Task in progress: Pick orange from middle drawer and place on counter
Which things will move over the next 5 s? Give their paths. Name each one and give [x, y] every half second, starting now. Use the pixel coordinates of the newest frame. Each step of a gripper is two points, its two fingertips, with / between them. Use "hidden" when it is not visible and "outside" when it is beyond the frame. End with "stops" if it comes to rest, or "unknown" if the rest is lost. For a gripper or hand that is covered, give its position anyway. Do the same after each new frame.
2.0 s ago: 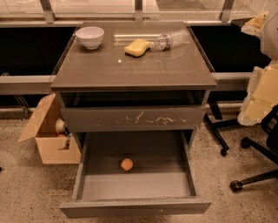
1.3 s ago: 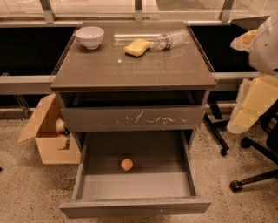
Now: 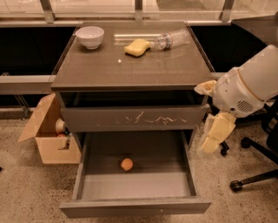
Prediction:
robot gripper with yellow fingers: [195, 89]/[201, 153] [187, 105]/[193, 164] [180, 113]/[186, 170] [172, 121]/[178, 175] [159, 131]/[167, 180] [156, 133]/[164, 181] [152, 137]/[158, 183] [149, 139]/[152, 183] [146, 139]/[149, 182] [142, 140]/[142, 181] [137, 140]/[136, 180]

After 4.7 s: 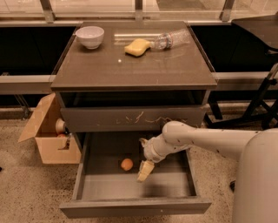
orange: [127, 164] [127, 164] [127, 164] [127, 164] [127, 164] [127, 164] [127, 164] [130, 160] [130, 159] [130, 159] [130, 155]
robot gripper with yellow fingers: [140, 140]/[139, 181] [135, 141]/[134, 180] [133, 143]/[131, 181] [132, 145]/[130, 182] [130, 149]/[128, 180] [128, 153]/[126, 176] [125, 157]/[123, 172] [127, 154]/[126, 169] [126, 153]/[126, 168] [125, 152]/[126, 167] [125, 148]/[126, 164]

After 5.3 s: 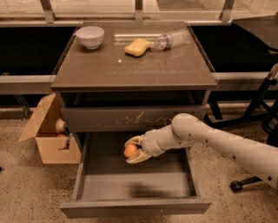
orange: [131, 151] [132, 148] [134, 140] [134, 130] [135, 121] [143, 109] [153, 95] [156, 90] [165, 76] [170, 68] [171, 63]
robot gripper with yellow fingers: [126, 145]/[127, 161] [125, 142]/[127, 158] [128, 132]/[129, 150] [127, 123]/[130, 141] [127, 114]/[130, 132] [135, 102]/[138, 120] [146, 88]/[147, 106] [148, 83]/[149, 101] [158, 69]/[157, 86] [164, 61]/[161, 76] [166, 58]/[162, 71]

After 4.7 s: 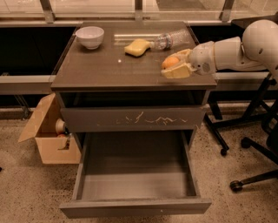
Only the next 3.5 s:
orange: [171, 65] [171, 63] [171, 60] [172, 58] stops
robot gripper with yellow fingers: [166, 59]/[162, 73] [167, 57]/[162, 70] [167, 55]/[162, 67] [167, 54]/[162, 64] [169, 52]/[164, 62] [170, 51]/[165, 60] [170, 49]/[164, 61] [170, 47]/[164, 63]

